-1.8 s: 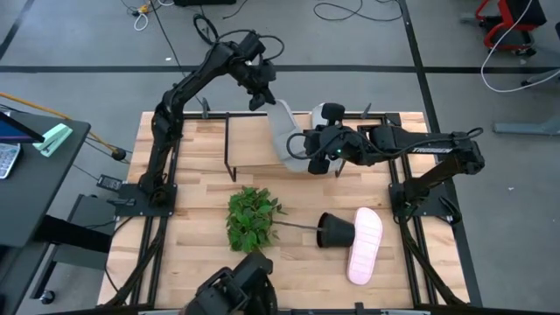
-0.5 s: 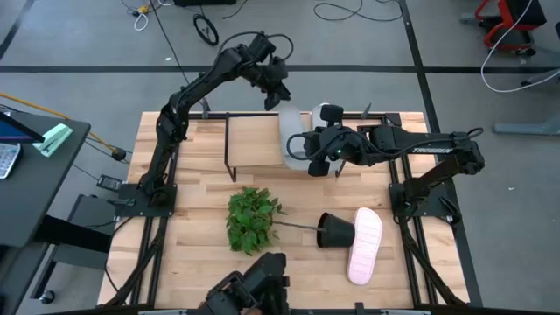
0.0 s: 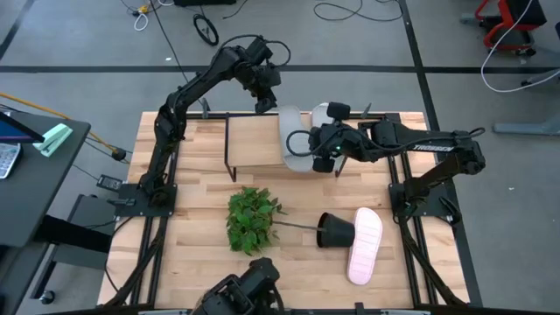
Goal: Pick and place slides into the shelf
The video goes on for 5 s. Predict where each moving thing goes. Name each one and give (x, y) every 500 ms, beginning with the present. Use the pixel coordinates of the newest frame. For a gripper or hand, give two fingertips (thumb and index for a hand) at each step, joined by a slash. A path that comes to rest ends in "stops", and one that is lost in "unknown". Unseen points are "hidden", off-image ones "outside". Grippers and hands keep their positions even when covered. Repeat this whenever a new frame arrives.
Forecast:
robot's left gripper: (276, 102)/(277, 107) (277, 121)/(276, 125) (279, 149)/(278, 150) (282, 165)/(282, 165) (276, 161)/(276, 163) (275, 155)/(275, 157) (284, 141)/(284, 142) (284, 140)/(284, 141) (278, 132)/(278, 133) stops
robot's right gripper: (311, 132)/(312, 131) (323, 133)/(324, 132) (341, 141)/(341, 140) (348, 164)/(349, 163) (349, 163)/(350, 162) (354, 142)/(354, 141) (356, 118)/(357, 118) (354, 112)/(355, 111) (357, 118)/(358, 117) (364, 135)/(365, 135) (376, 177)/(377, 177)

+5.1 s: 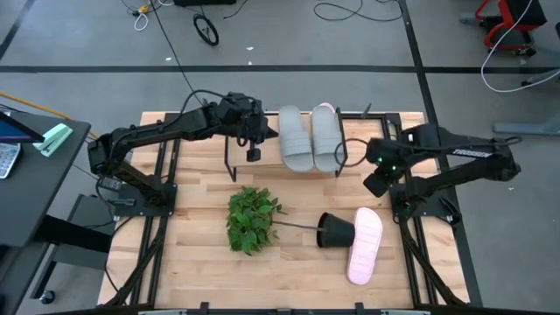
pink slide sandal: (365, 245) (365, 245) (365, 245) (365, 245) (366, 244) (365, 244) (363, 243) (361, 242) (369, 233) (364, 195) (358, 158)
robot's right gripper: (377, 182)/(377, 181) (381, 205)/(381, 205) (380, 213)/(384, 210) (374, 216)/(387, 211) (370, 223)/(383, 219) (366, 229)/(379, 228) (365, 227)/(377, 227) (370, 224)/(372, 223) (379, 212)/(381, 212) (375, 186)/(377, 185) (373, 155)/(374, 154)

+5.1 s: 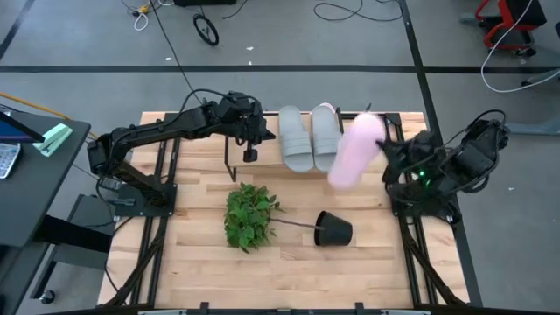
pink slide sandal: (357, 151) (364, 134) (354, 125) (334, 117) (314, 111) (315, 106) (315, 102) (317, 100) (308, 81) (284, 80) (261, 90)
robot's left gripper: (276, 137)/(276, 137) (281, 141)/(280, 144) (296, 150)/(292, 160) (304, 140)/(298, 156) (304, 140)/(299, 156) (304, 135)/(300, 150) (303, 133)/(301, 142) (302, 133)/(300, 139) (294, 108)/(294, 113) (261, 105)/(263, 109) (242, 119)/(244, 123)
robot's right gripper: (377, 141)/(379, 139) (389, 127)/(391, 126) (391, 115)/(393, 113) (354, 110)/(356, 108) (339, 99)/(340, 97) (340, 96)/(341, 94) (341, 90)/(343, 88) (342, 90)/(343, 88) (347, 101)/(357, 87) (350, 112)/(358, 98) (338, 129)/(343, 114)

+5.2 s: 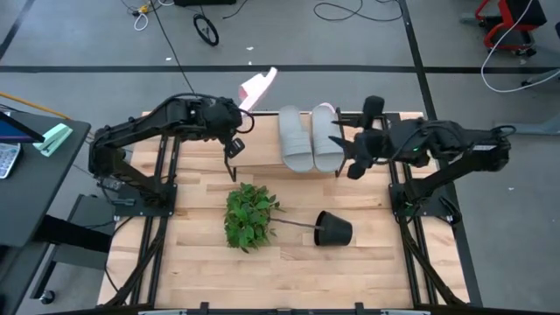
pink slide sandal: (254, 94) (253, 101) (252, 109) (256, 112) (255, 106) (255, 106) (257, 109) stops
human hand: outside outside outside outside outside outside (343, 312)/(337, 296) (324, 304)/(324, 283) (317, 300)/(316, 280) stops
robot's left gripper: (232, 125)/(234, 128) (231, 143)/(234, 146) (230, 142)/(233, 145) (233, 144)/(235, 147) (232, 137)/(234, 141) (232, 139)/(234, 142) stops
robot's right gripper: (328, 137)/(331, 123) (312, 120)/(315, 107) (300, 101)/(302, 95) (297, 85)/(299, 81) (301, 83)/(304, 79) (294, 106)/(294, 97) (290, 101)/(290, 86) (284, 99)/(283, 85) (279, 99)/(277, 85) (279, 97)/(279, 83) (280, 94)/(280, 80)

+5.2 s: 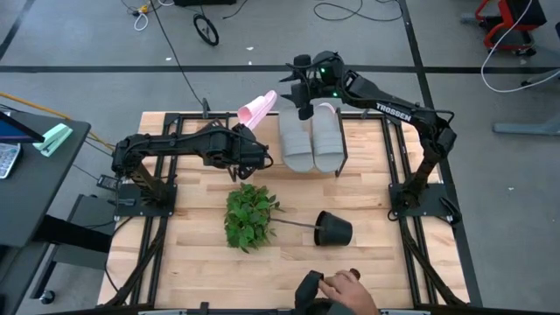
pink slide sandal: (256, 112) (256, 113) (255, 114) (256, 114) (257, 115) (257, 115) (254, 113) (251, 110) (250, 116) (251, 123) (251, 122)
human hand: (320, 299)/(318, 281) (320, 303)/(314, 287) (318, 305)/(311, 290) (315, 306)/(307, 293) (310, 306)/(301, 293) (306, 306)/(296, 293) (310, 302)/(300, 288) (314, 302)/(306, 287) (316, 308)/(308, 300) (318, 313)/(309, 311) (318, 313)/(310, 311)
robot's left gripper: (232, 142)/(234, 145) (232, 143)/(234, 146) (232, 145)/(234, 149) (232, 145)/(234, 149) (232, 145)/(234, 149) (232, 145)/(234, 148) (232, 145)/(235, 151) (227, 138)/(231, 147) (214, 133)/(219, 142) (218, 134)/(224, 149) (219, 137)/(226, 155)
robot's right gripper: (281, 95)/(279, 81) (279, 99)/(276, 86) (282, 103)/(277, 92) (282, 106)/(276, 94) (277, 107)/(272, 97) (272, 109)/(268, 100) (267, 101)/(266, 99) (273, 96)/(272, 93) (277, 98)/(277, 95) (273, 108)/(272, 105) (271, 107)/(271, 104)

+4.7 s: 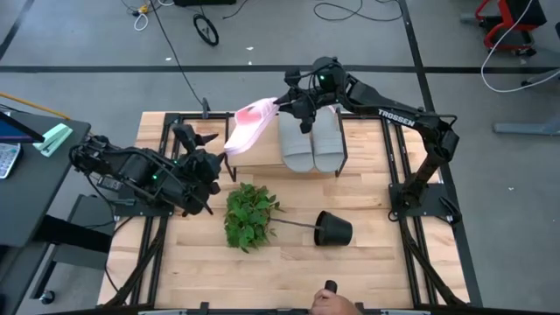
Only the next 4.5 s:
pink slide sandal: (251, 124) (251, 121) (249, 120) (247, 120) (246, 124) (245, 125) (244, 123) (243, 119) (246, 116) (244, 114)
robot's left gripper: (218, 134)/(225, 151) (220, 141)/(227, 159) (218, 137)/(225, 154) (215, 134)/(222, 151) (211, 129)/(219, 146) (209, 130)/(217, 144) (213, 135)/(216, 140) (214, 126)/(216, 130) (233, 123)/(235, 126) (234, 120)/(235, 123)
robot's right gripper: (271, 108)/(271, 105) (272, 105)/(271, 102) (271, 108)/(270, 106) (272, 112)/(271, 109) (270, 120)/(269, 118) (270, 121)/(269, 119) (273, 128)/(269, 121) (279, 124)/(272, 103) (299, 121)/(295, 96) (312, 124)/(309, 98)

